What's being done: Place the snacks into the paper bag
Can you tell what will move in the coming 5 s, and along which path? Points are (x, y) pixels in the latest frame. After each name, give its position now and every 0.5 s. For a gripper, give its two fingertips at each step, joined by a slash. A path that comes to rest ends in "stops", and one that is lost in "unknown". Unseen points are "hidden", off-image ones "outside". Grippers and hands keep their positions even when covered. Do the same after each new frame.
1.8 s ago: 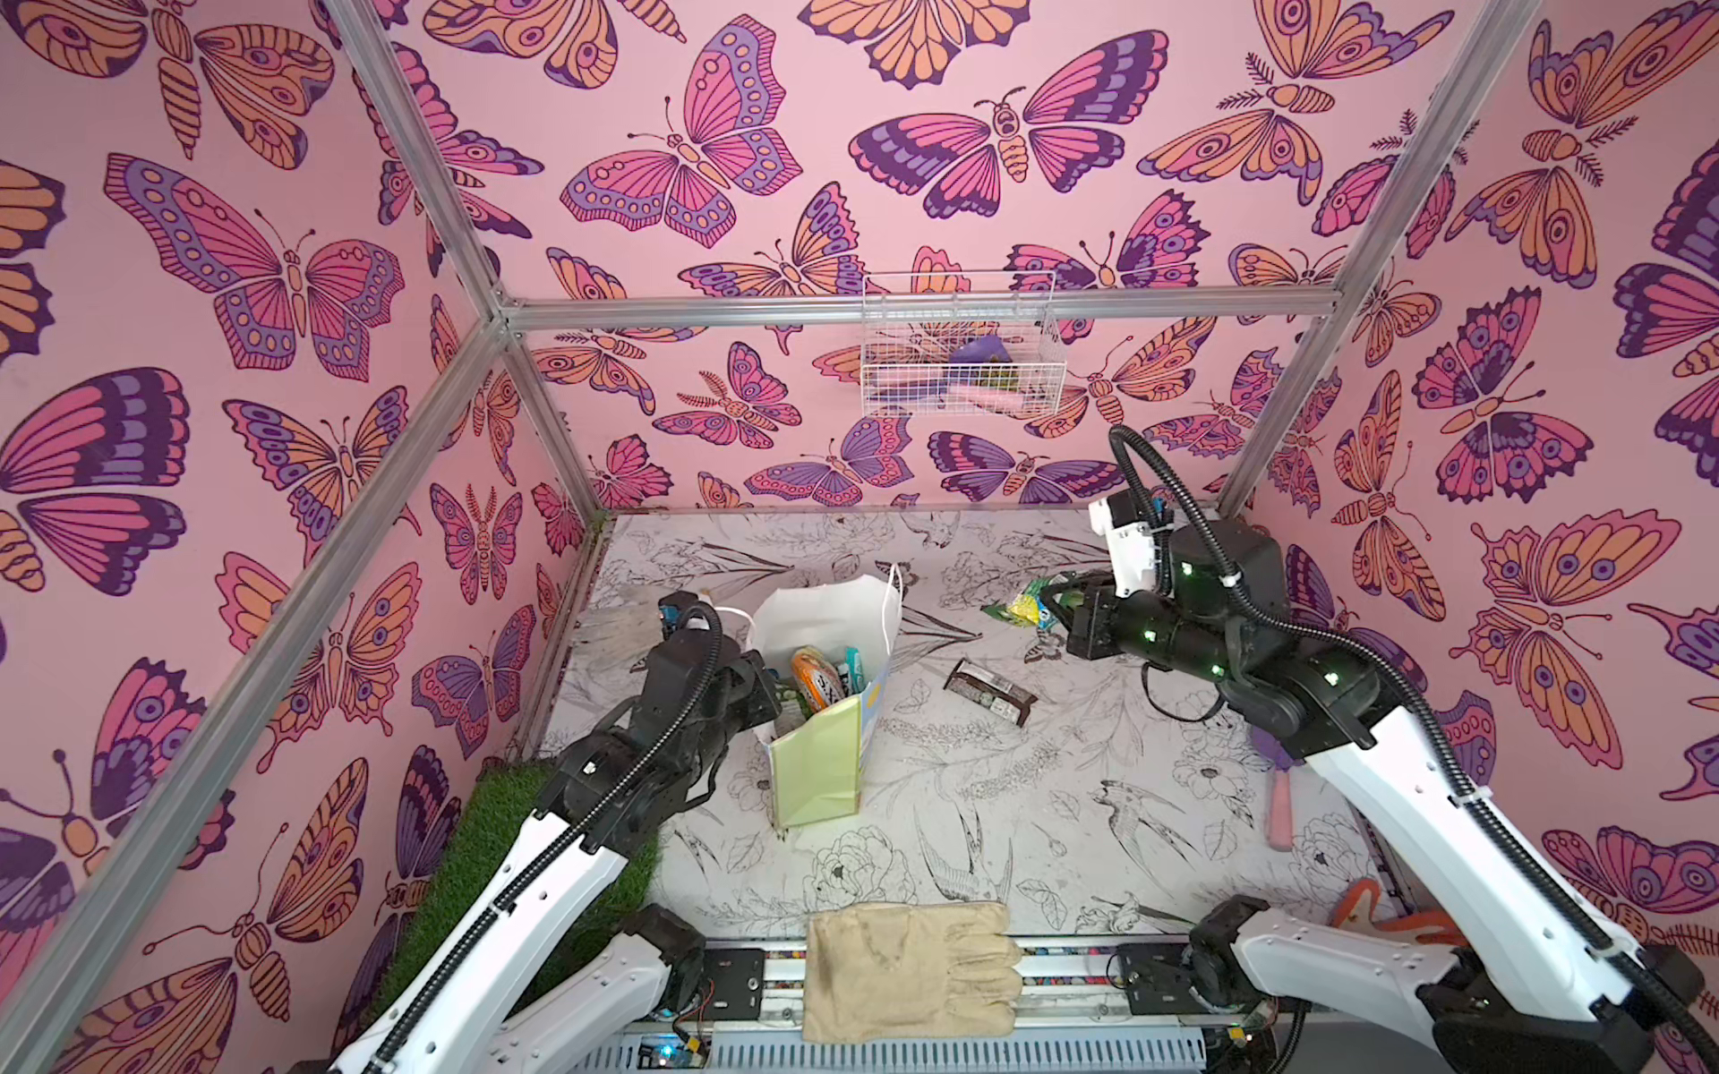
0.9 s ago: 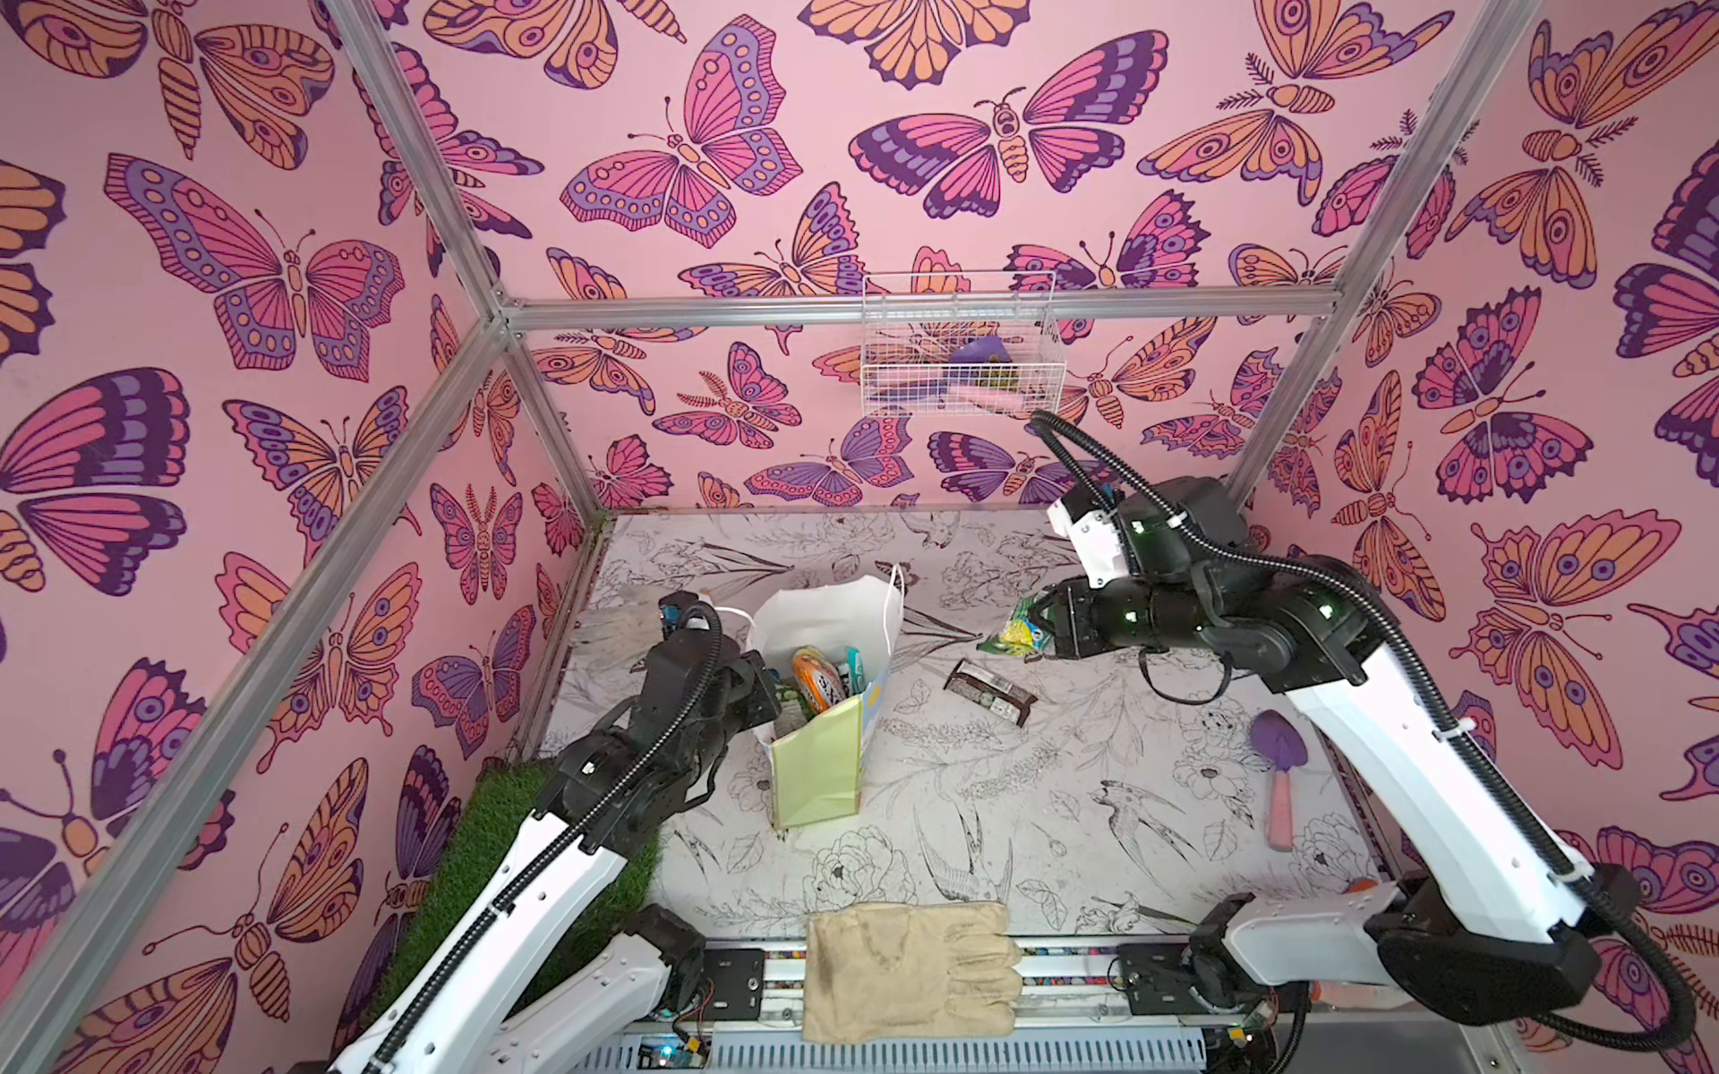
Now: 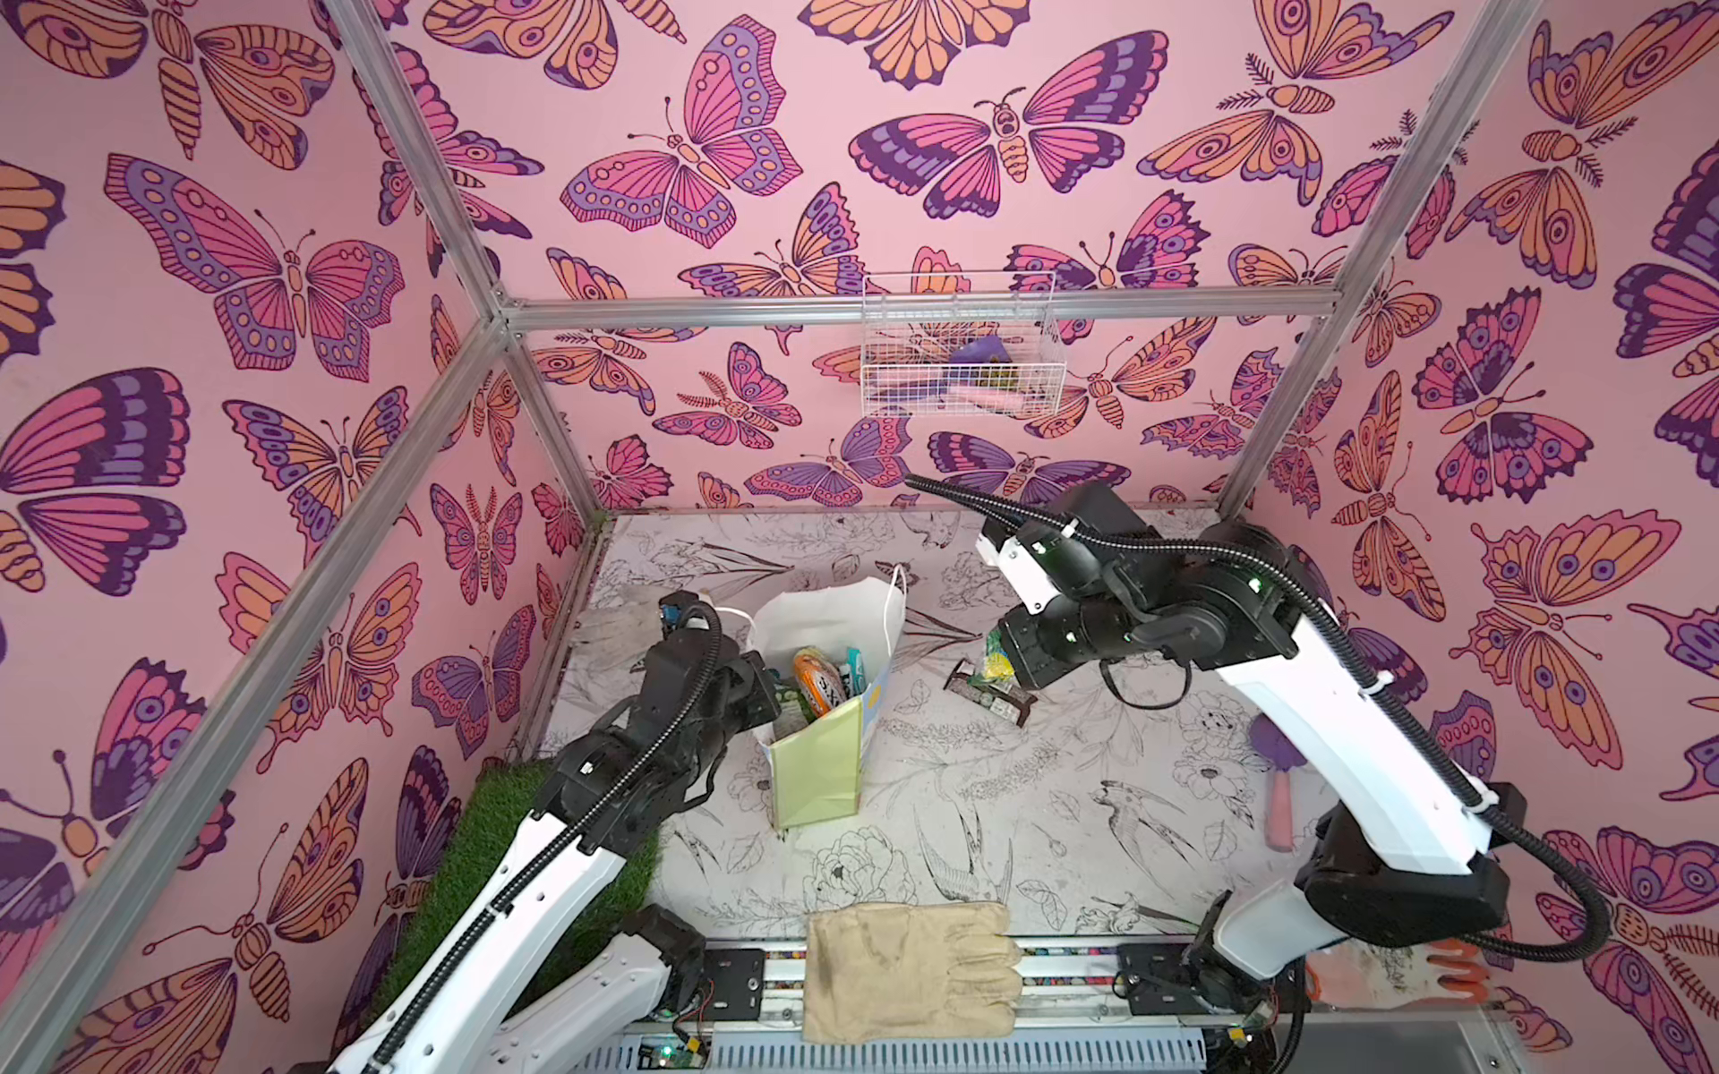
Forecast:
green and yellow snack packet: (999, 658) (962, 655) (921, 653) (892, 647) (859, 647) (822, 642) (814, 639) (816, 640) (825, 646) (841, 658) (856, 669)
right gripper: (997, 628)/(1002, 636) (967, 628)/(970, 636) (924, 626)/(927, 634) (894, 623)/(897, 631) (868, 623)/(870, 631) (833, 612)/(835, 620) (819, 609)/(822, 618) (819, 608)/(821, 616) (824, 608)/(832, 611) (828, 610)/(849, 600) (832, 612)/(867, 590)

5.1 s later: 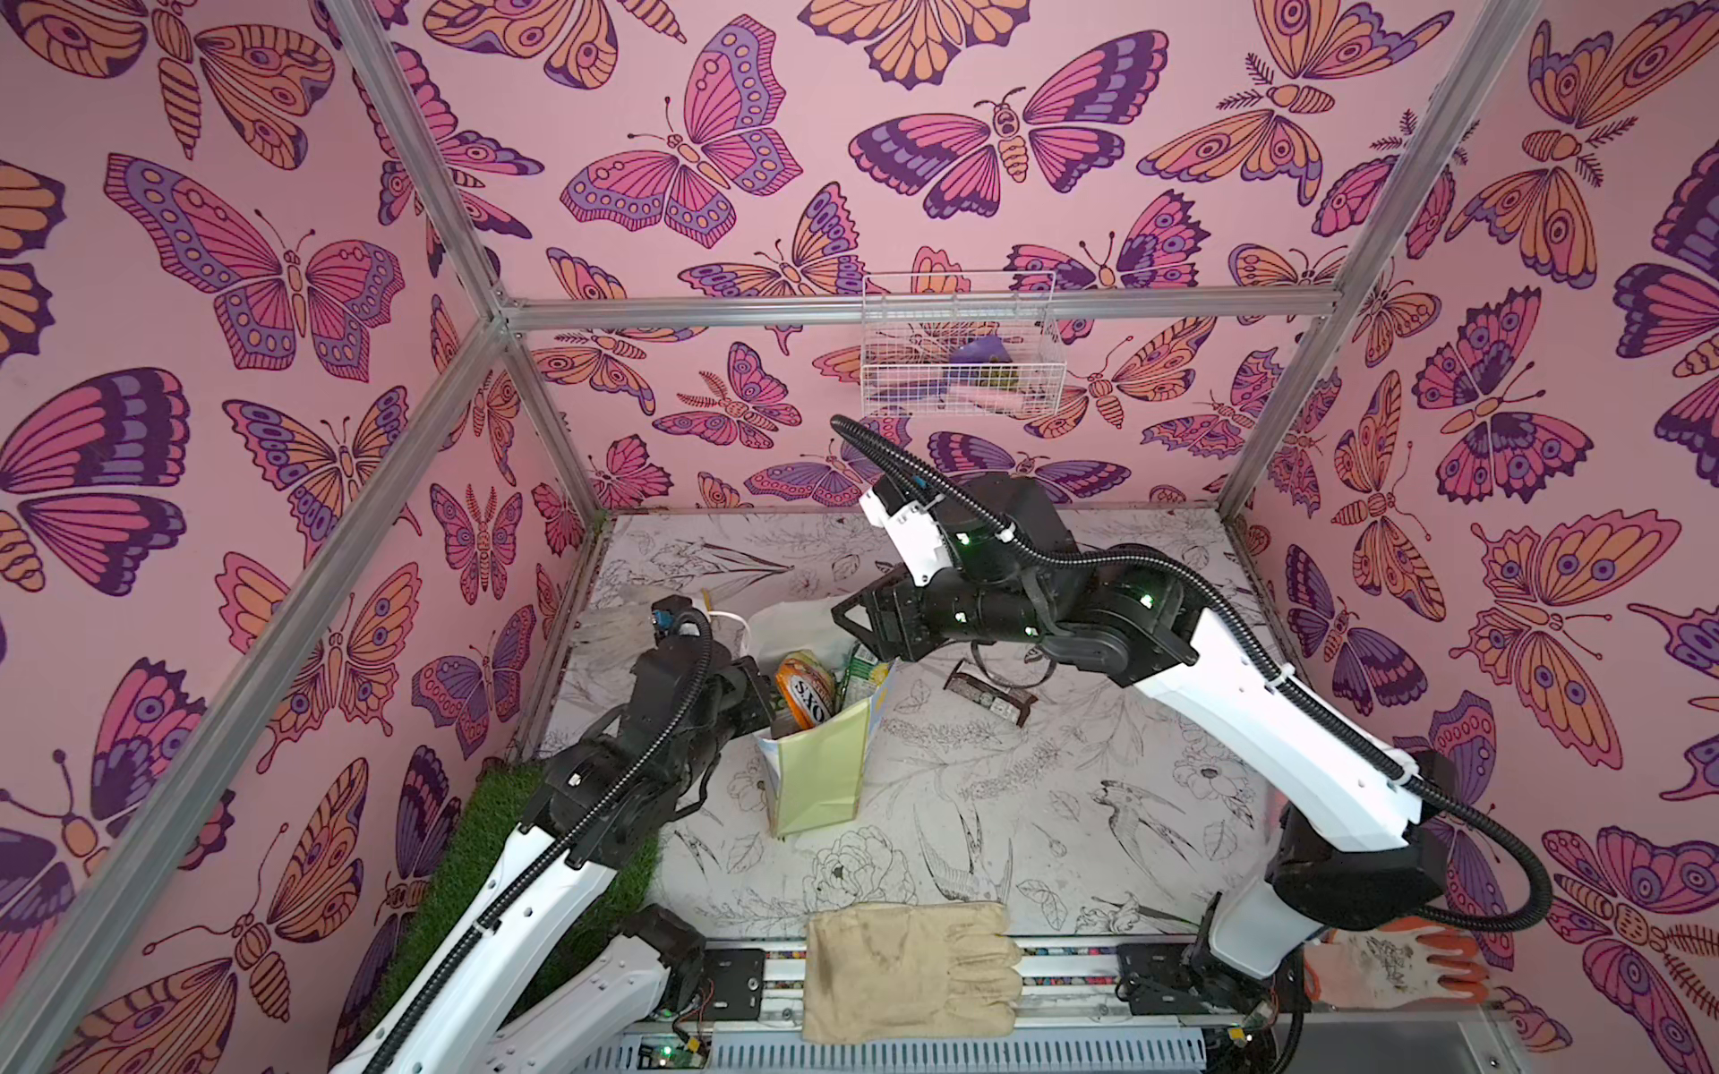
right gripper: (833, 612)/(870, 588) (872, 602)/(914, 577) (933, 589)/(976, 568) (982, 590)/(1023, 572) (999, 608)/(1038, 591) (997, 638)/(1035, 619) (986, 652)/(1021, 634) (979, 674)/(1011, 655) (974, 686)/(1004, 667) (972, 694)/(999, 675) (972, 700)/(997, 679)

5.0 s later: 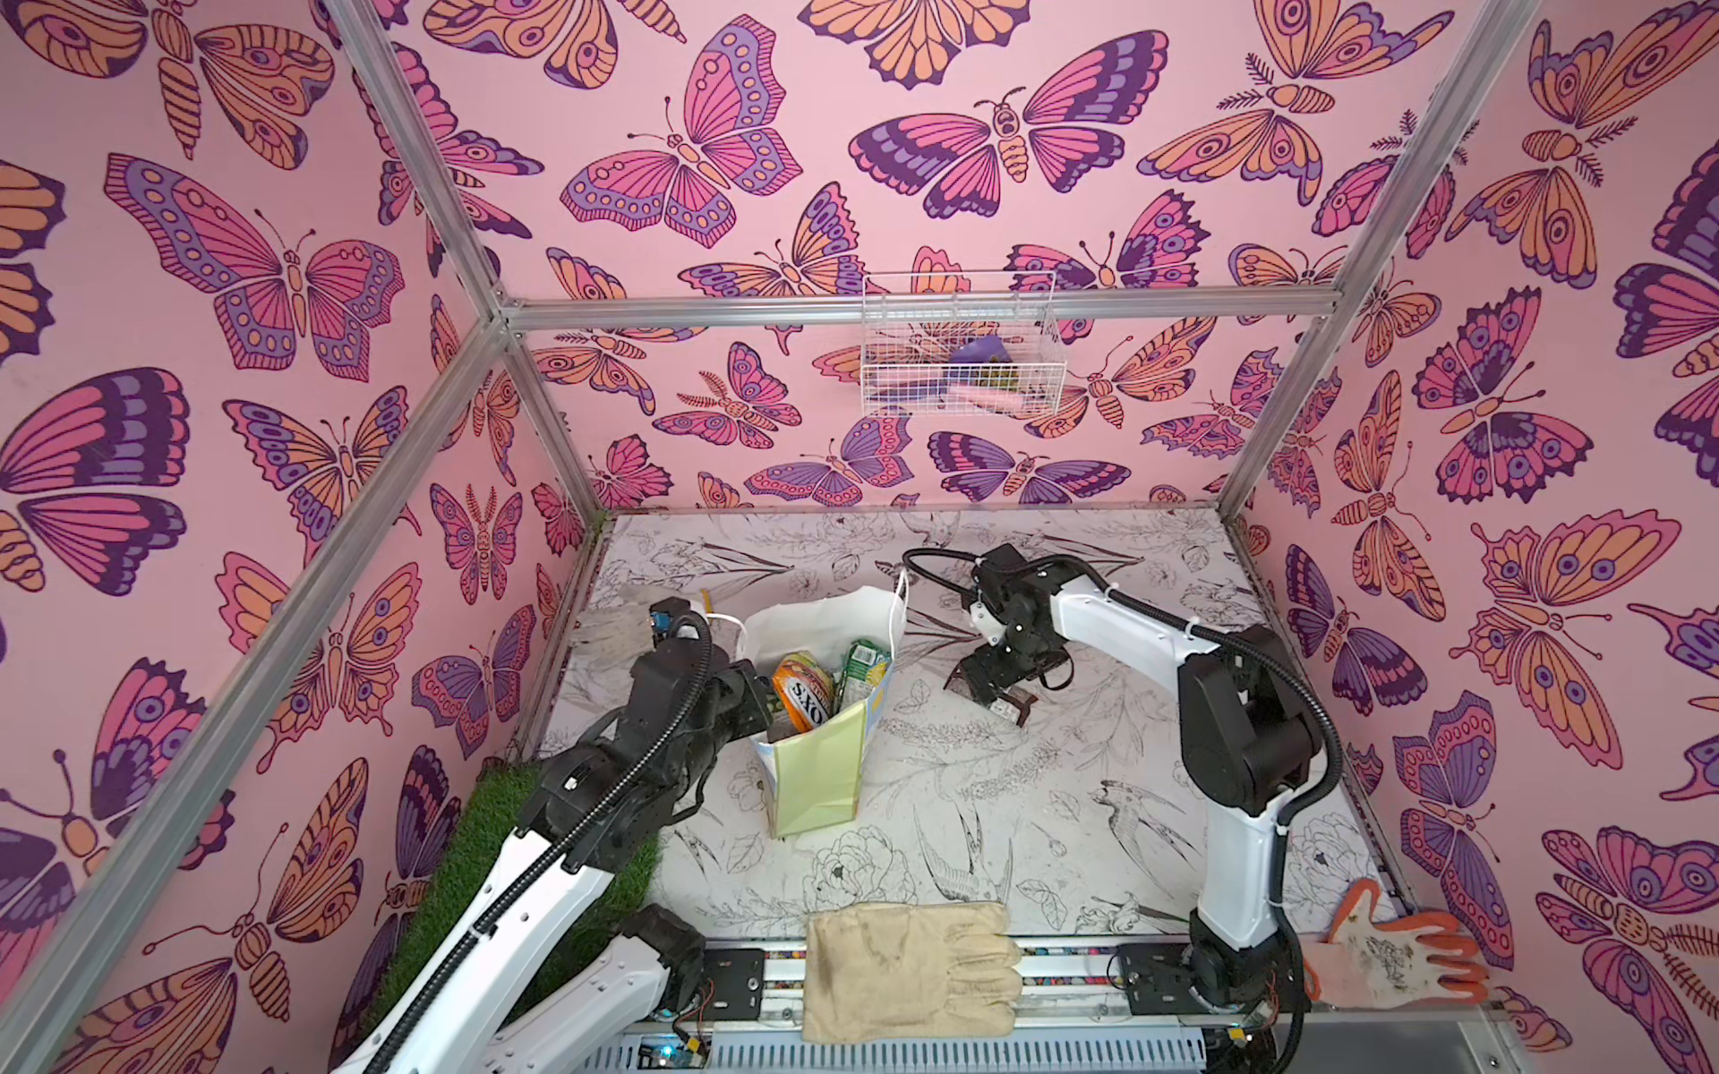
brown snack bar: (988, 693) (988, 693) (988, 693) (988, 693) (986, 695) (990, 678) (991, 647) (988, 612) (979, 591) (959, 585) (935, 576)
right gripper: (972, 701)/(997, 679) (975, 706)/(997, 682) (975, 706)/(996, 682) (981, 706)/(994, 685) (983, 704)/(994, 692) (987, 686)/(997, 675) (987, 655)/(998, 644) (984, 621)/(995, 611) (975, 602)/(984, 592) (956, 596)/(964, 588) (930, 589)/(938, 581)

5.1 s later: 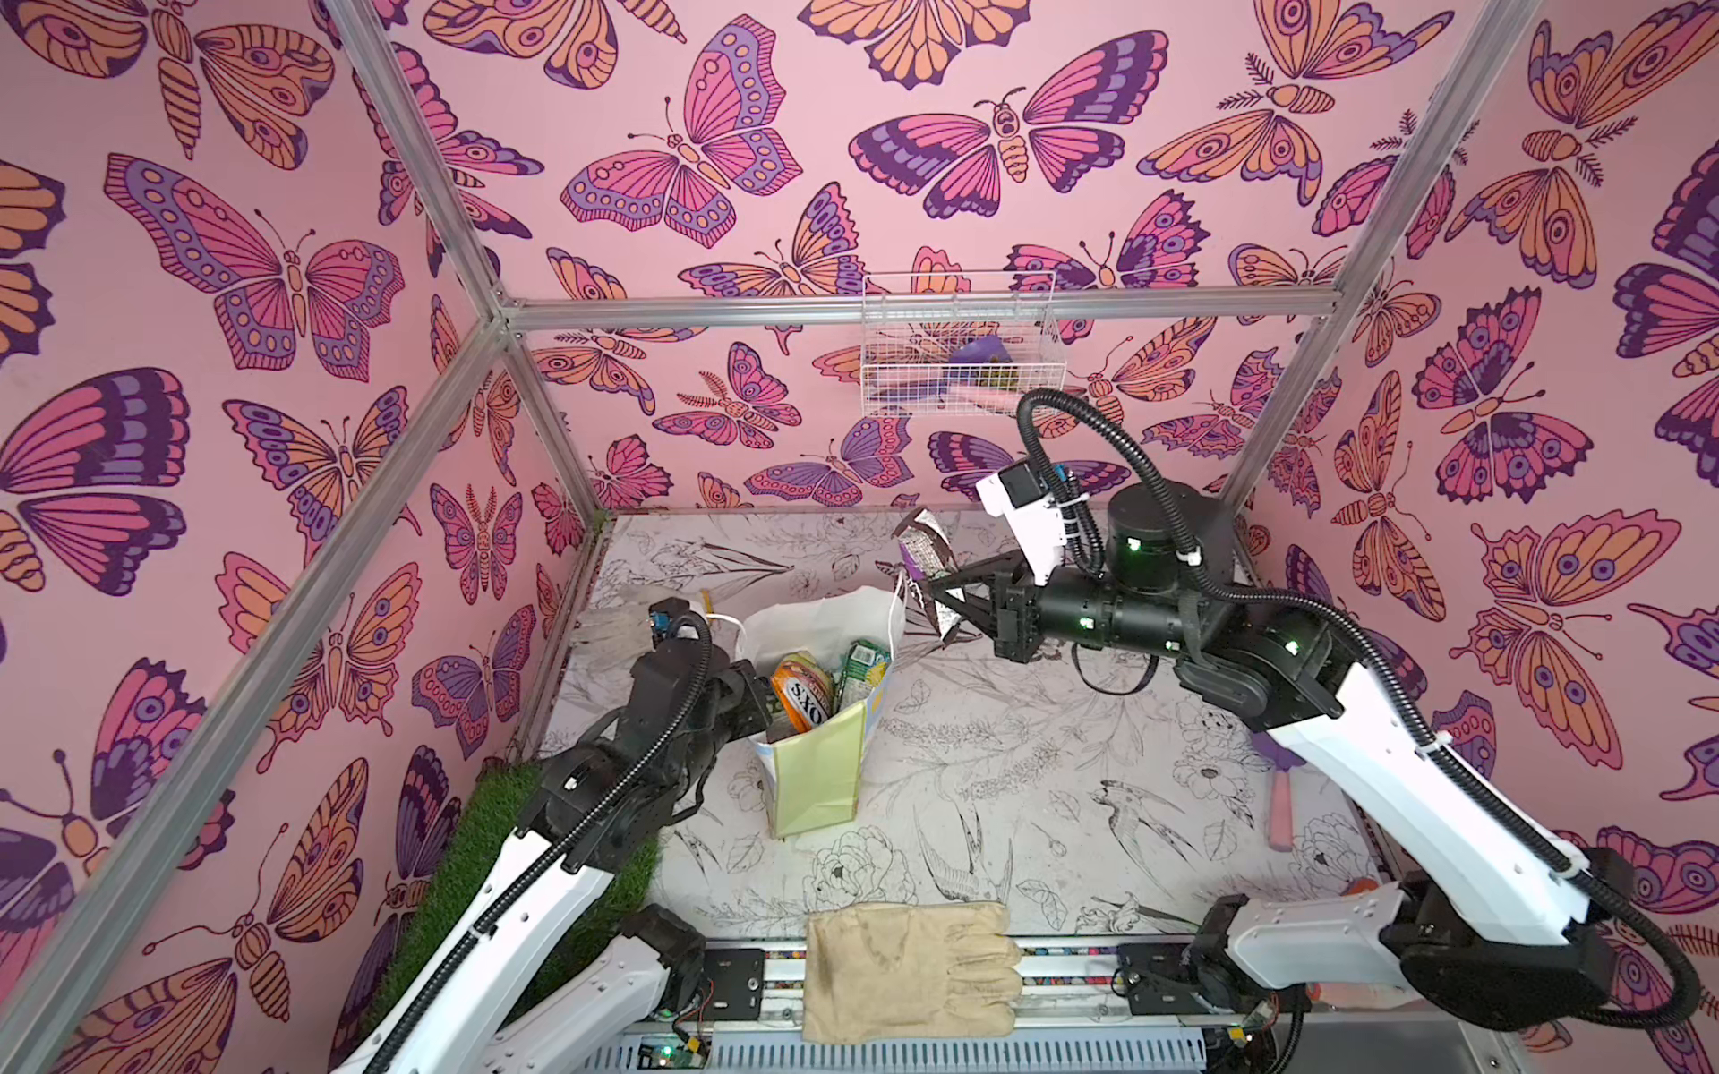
brown snack bar: (932, 575) (894, 588) (864, 597) (852, 604) (838, 612) (825, 621) (819, 650) (815, 684) stops
right gripper: (927, 588)/(935, 580) (889, 601)/(897, 593) (866, 608)/(872, 602) (852, 614)/(860, 607) (840, 621)/(848, 613) (827, 627)/(835, 619) (834, 621)/(856, 605) (847, 613)/(885, 585) (859, 614)/(900, 583) (873, 620)/(905, 593) (862, 612)/(873, 601)

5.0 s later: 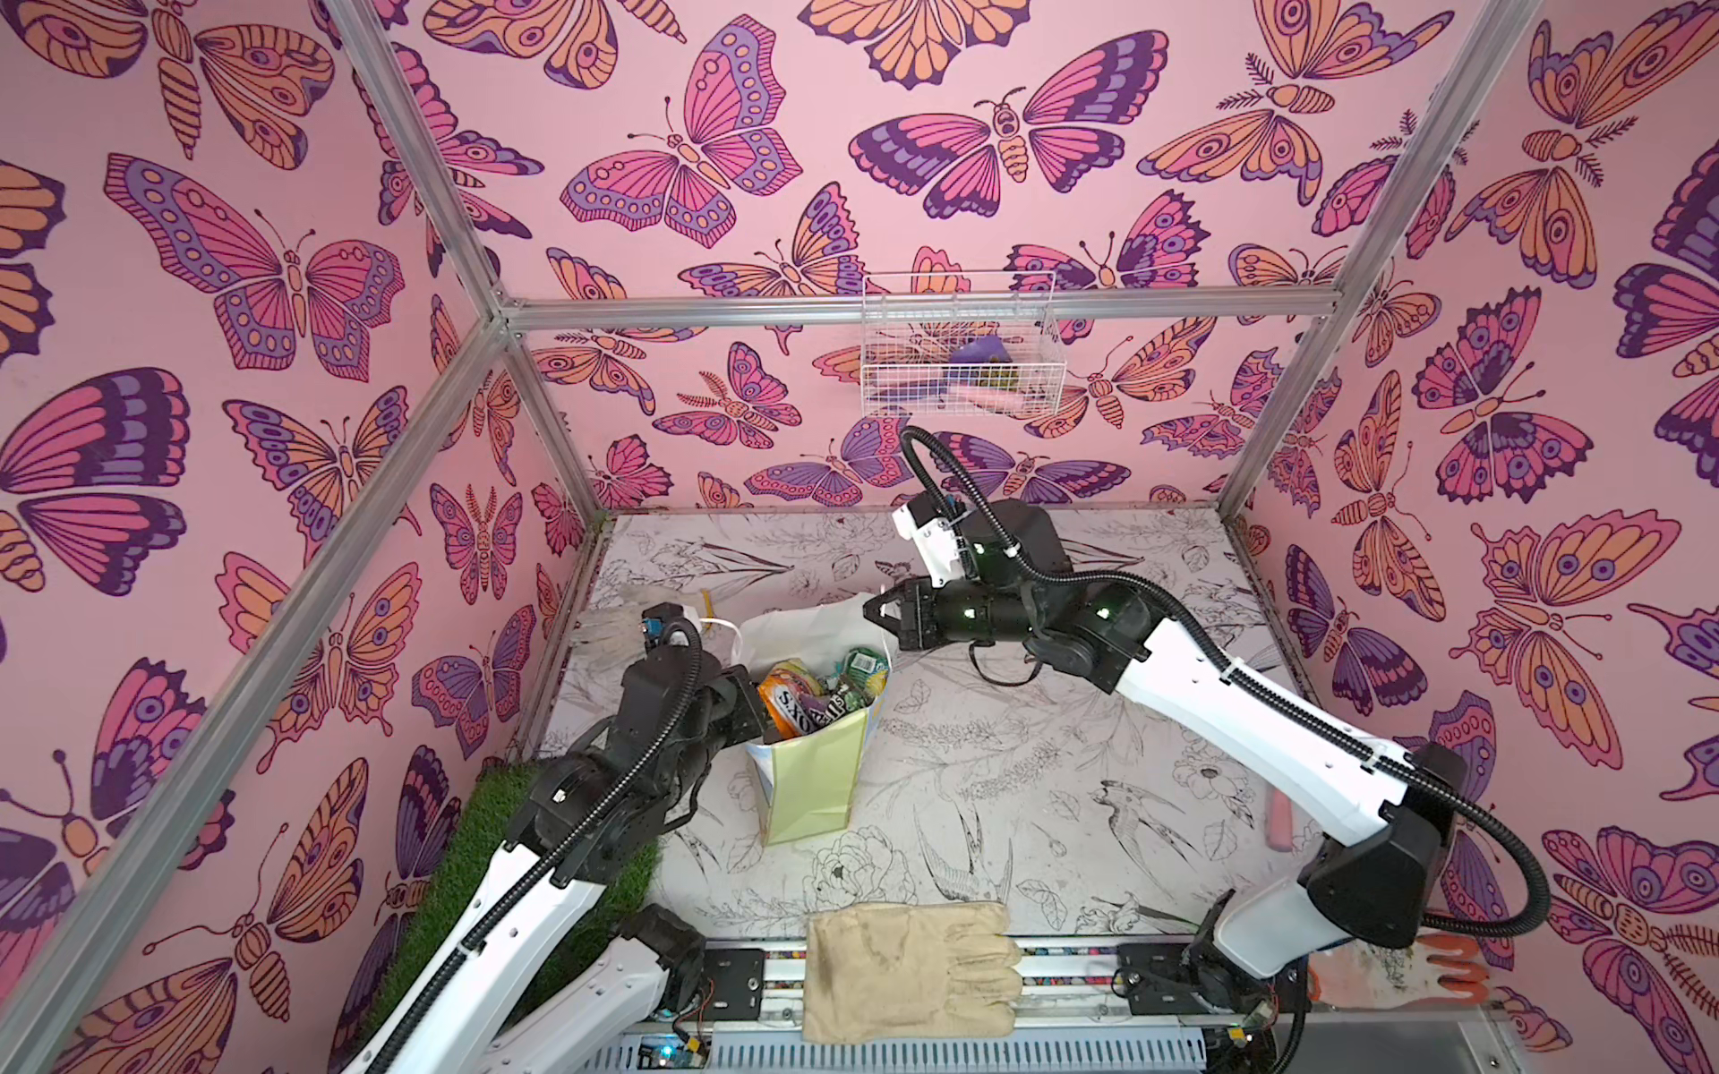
green and yellow snack packet: (862, 674) (870, 669) (905, 647) (934, 633) (966, 617) (992, 606) (1000, 608) (1002, 615) stops
brown snack bar: (817, 698) (827, 685) (859, 658) (888, 642) (919, 623) (940, 612) stops
light green paper bag: (811, 714) (822, 703) (854, 677) (884, 663) (917, 648) (942, 637) stops
left gripper: (755, 698)/(760, 703) (765, 677)/(771, 682) (790, 647)/(795, 652) (820, 624)/(825, 629) (857, 600)/(862, 606) (884, 586)/(890, 591) (887, 571)/(900, 578) (879, 552)/(904, 561) (871, 533)/(908, 543) (813, 550)/(864, 552) (756, 573)/(817, 571)
right gripper: (862, 612)/(873, 601) (873, 607)/(878, 599) (921, 580)/(924, 572) (953, 567)/(955, 558) (987, 550)/(990, 543) (1013, 539)/(1016, 534) (1020, 538)/(1031, 530) (1019, 539)/(1044, 527) (1018, 540)/(1057, 524) (1053, 554)/(1107, 543) (1096, 571)/(1162, 568)

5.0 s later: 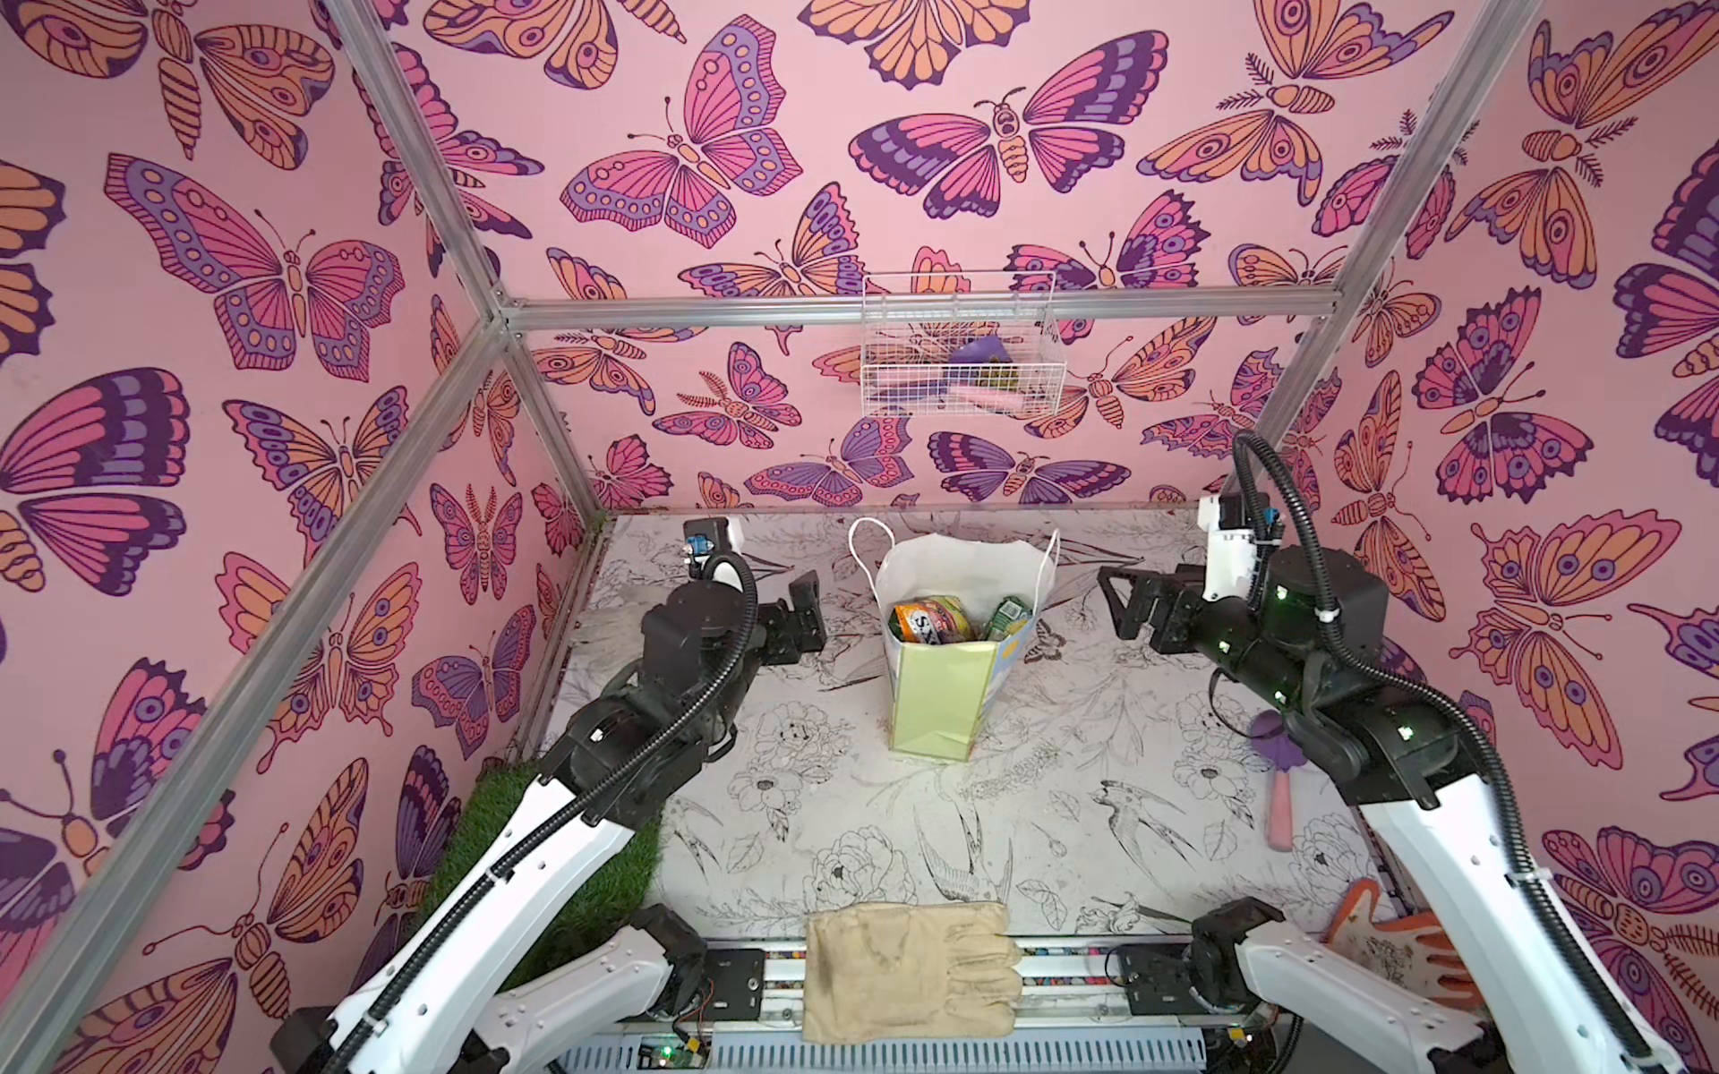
left gripper: (752, 575)/(814, 572) (702, 629)/(779, 623) (670, 654)/(763, 645) (650, 677)/(750, 666) (644, 697)/(737, 686) (651, 714)/(742, 710) (651, 725)/(741, 724) (646, 731)/(736, 728) (646, 730)/(734, 722) (644, 725)/(730, 714) (642, 720)/(728, 709)
right gripper: (1099, 572)/(1166, 569) (1111, 610)/(1187, 613) (1118, 647)/(1196, 652) (1131, 674)/(1209, 678) (1140, 694)/(1218, 700) (1146, 711)/(1224, 716) (1149, 722)/(1228, 727) (1149, 723)/(1228, 728) (1148, 716)/(1226, 722) stops

